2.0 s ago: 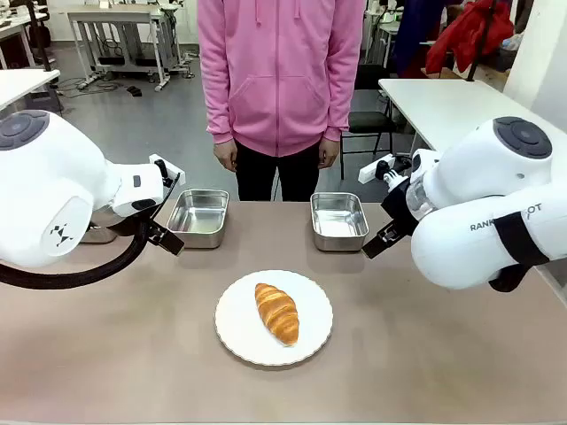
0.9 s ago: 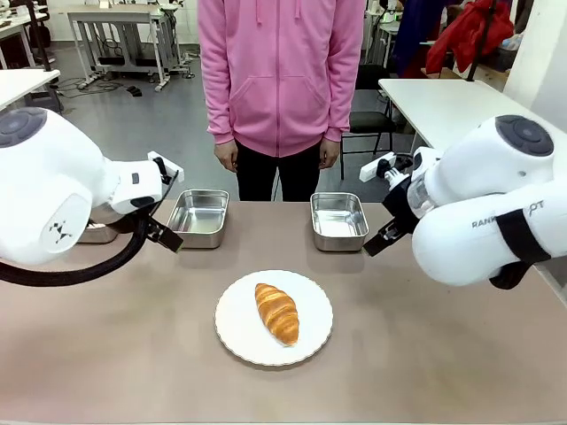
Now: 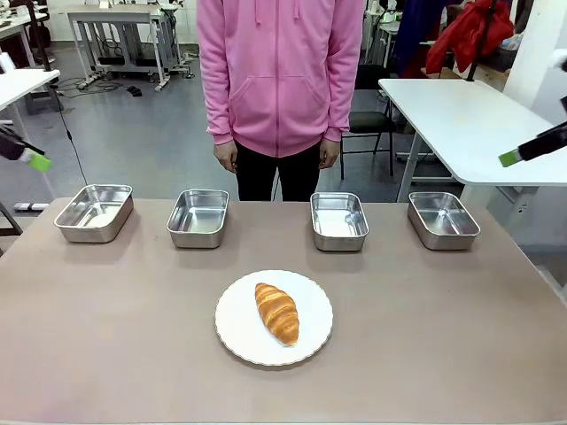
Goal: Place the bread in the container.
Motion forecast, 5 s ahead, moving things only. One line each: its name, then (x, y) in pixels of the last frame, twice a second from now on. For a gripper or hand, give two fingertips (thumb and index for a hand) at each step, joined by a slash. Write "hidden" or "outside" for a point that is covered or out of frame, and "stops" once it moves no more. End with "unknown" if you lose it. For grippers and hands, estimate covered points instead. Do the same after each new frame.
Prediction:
robot's left gripper: (50, 169)/(45, 158) (25, 174)/(26, 161) (27, 174)/(28, 162) (22, 167)/(21, 158) (18, 138)/(16, 139) (19, 132)/(17, 137) (19, 128)/(14, 136) (24, 128)/(16, 135) stops
robot's right gripper: (527, 152)/(500, 163) (531, 154)/(506, 163) (533, 153)/(507, 163) (535, 150)/(508, 159) (544, 134)/(519, 138) (553, 128)/(530, 130) stops

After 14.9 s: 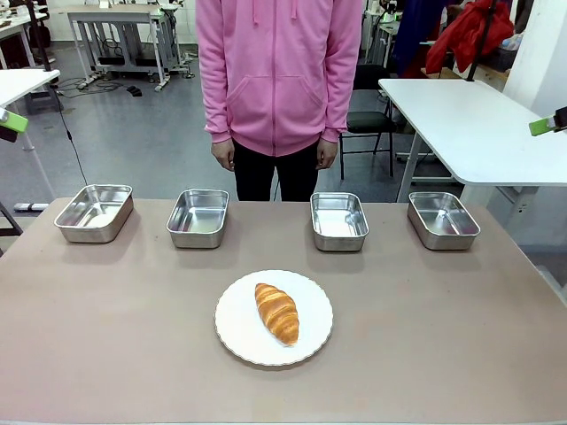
hand on the left: (231, 163)/(232, 171) (232, 163)/(232, 171) (232, 163)/(232, 170) (233, 163)/(233, 170) (234, 163)/(234, 171) (235, 164)/(235, 171) (228, 171)/(222, 181) (218, 180)/(210, 189) stops
hand on the right: (319, 162)/(317, 169) (319, 162)/(317, 169) (318, 161)/(317, 168) (319, 161)/(318, 168) (320, 161)/(318, 168) (321, 161)/(319, 168) (324, 162)/(322, 169) (336, 161)/(333, 168) (356, 162)/(352, 168) (362, 165)/(358, 171) (348, 167)/(345, 173)

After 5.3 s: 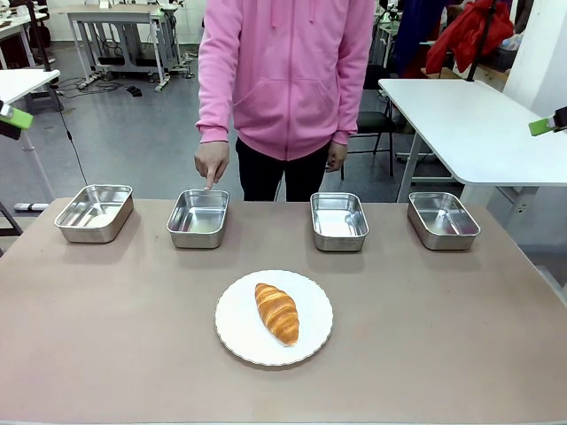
hand on the right: (330, 165)/(326, 171) (318, 157)/(316, 164) stops
robot's left gripper: (29, 125)/(19, 133) (133, 112)/(101, 123) (238, 194)/(193, 200) (254, 219)/(209, 225) (268, 245)/(220, 252) (303, 282)/(255, 297) (303, 290)/(258, 308) (295, 297)/(252, 314) (298, 302)/(256, 316) (293, 312)/(264, 321) (290, 311)/(264, 319)

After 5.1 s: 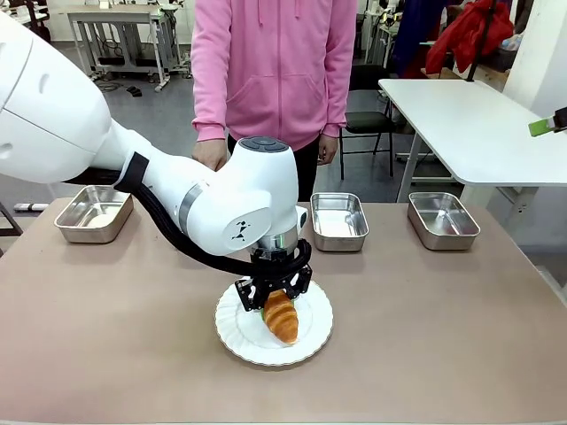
croissant: (279, 313) (279, 312) (257, 234) (204, 184) (196, 197) (196, 198) (200, 203) (202, 217) (194, 220) stops
hand on the left: (216, 180)/(208, 190) (216, 180)/(208, 190) (216, 180)/(208, 189) (216, 180)/(208, 189) (216, 180)/(208, 189) (216, 180)/(208, 189) (216, 180)/(208, 189) (216, 180)/(208, 189) (214, 176)/(206, 186) (219, 168)/(213, 177) (231, 158)/(231, 163)
robot's left gripper: (290, 311)/(265, 318) (290, 310)/(265, 317) (272, 236)/(246, 243) (222, 190)/(197, 193) (212, 200)/(189, 201) (210, 201)/(189, 200) (215, 202)/(188, 201) (220, 198)/(184, 197) (220, 199)/(185, 197) (224, 197)/(188, 197) (197, 222)/(154, 223)

